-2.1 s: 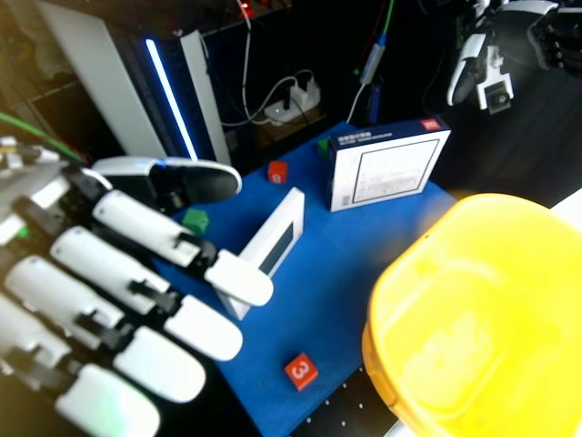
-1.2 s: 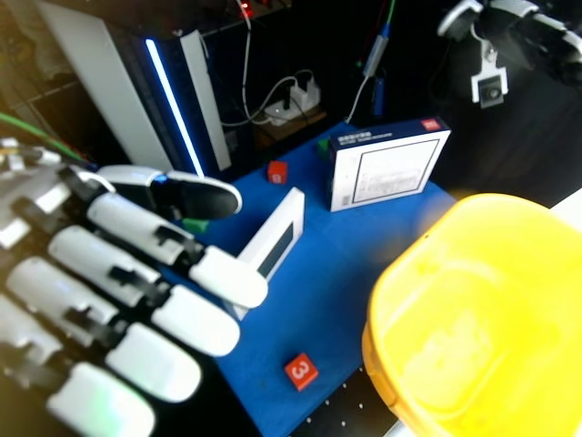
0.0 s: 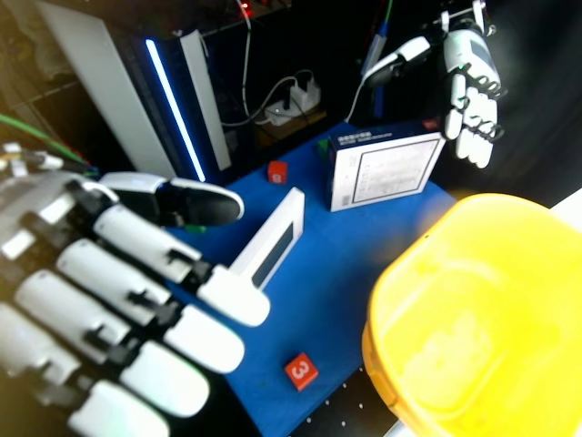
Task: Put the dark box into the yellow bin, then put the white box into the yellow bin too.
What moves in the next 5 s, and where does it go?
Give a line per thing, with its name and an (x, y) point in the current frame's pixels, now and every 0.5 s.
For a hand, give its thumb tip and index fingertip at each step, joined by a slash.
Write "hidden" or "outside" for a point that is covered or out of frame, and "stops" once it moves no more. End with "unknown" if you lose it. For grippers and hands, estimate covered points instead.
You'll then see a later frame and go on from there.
dark blue and white calculator box: (385, 164) (385, 164) (385, 164) (385, 160) (387, 160) (393, 124) (414, 82) (472, 83) (481, 102) (491, 117) (508, 132)
left robot hand: (241, 208)/(267, 314) (242, 209)/(268, 316) (246, 205)/(276, 308) (246, 204)/(276, 308) (246, 203)/(277, 307) (250, 205)/(283, 307) (254, 208)/(289, 309) (261, 202)/(301, 303) (269, 190)/(317, 288) (276, 176)/(332, 263) (279, 162)/(338, 248)
right robot hand: (366, 83)/(451, 137) (361, 105)/(436, 162) (354, 118)/(416, 181) (386, 138)/(387, 167) (393, 130)/(395, 165) (409, 91)/(411, 126) (436, 50)/(441, 87) (505, 35)/(521, 79) (508, 48)/(517, 85) (517, 66)/(524, 99) (527, 82)/(549, 115)

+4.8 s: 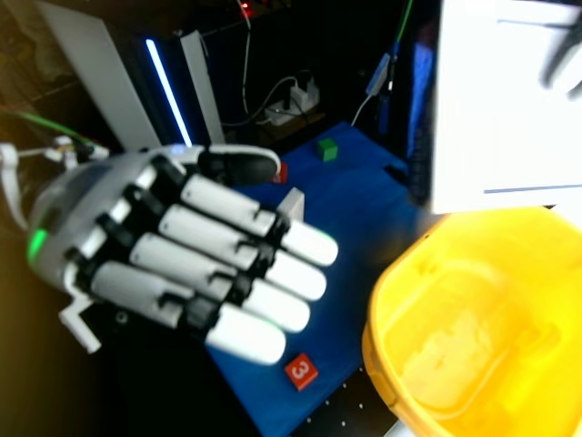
dark blue and white calculator box: (514, 106) (498, 169) (489, 288) (481, 358) (476, 352) stops
left robot hand: (277, 166)/(336, 253) (282, 157)/(343, 239) (284, 154)/(348, 230) (278, 142)/(347, 204) (261, 119)/(336, 154) (262, 150)/(329, 180) (262, 170)/(332, 205) (262, 188)/(336, 231) (266, 204)/(336, 245) (261, 221)/(317, 251) (264, 226)/(312, 250)
right robot hand: (541, 55)/(555, 84) (505, 123)/(541, 162) (493, 152)/(567, 169) (490, 153)/(580, 155) (499, 114)/(580, 109) (503, 90)/(580, 86) (513, 91)/(580, 88) (514, 95)/(580, 94) (512, 96)/(580, 96) (510, 95)/(580, 96) (509, 99)/(580, 99)

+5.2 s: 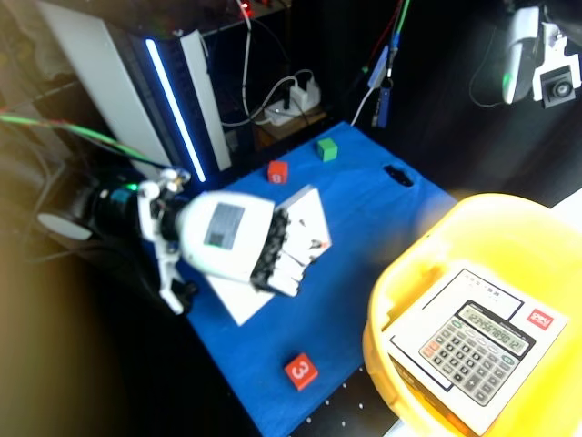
white box with grey rectangle: (268, 254) (307, 226) (334, 212) (363, 201) (402, 193) (411, 209) (419, 223) (429, 242) (449, 285) (457, 302) (457, 302)
left robot hand: (268, 223)/(316, 248) (309, 185)/(359, 199) (341, 158)/(389, 163) (370, 143)/(417, 145) (406, 140)/(452, 144) (416, 157)/(461, 157) (422, 145)/(528, 110) (424, 135)/(580, 69) (407, 126)/(580, 49) (379, 112)/(580, 27) (324, 53)/(577, 9)
right robot hand: (508, 102)/(580, 102) (492, 113)/(580, 108) (489, 117)/(580, 112) (478, 117)/(580, 117) (460, 95)/(580, 107) (452, 35)/(580, 50) (451, 15)/(580, 27) (448, 0)/(580, 9) (439, 0)/(580, 9) (433, 19)/(577, 27) outside

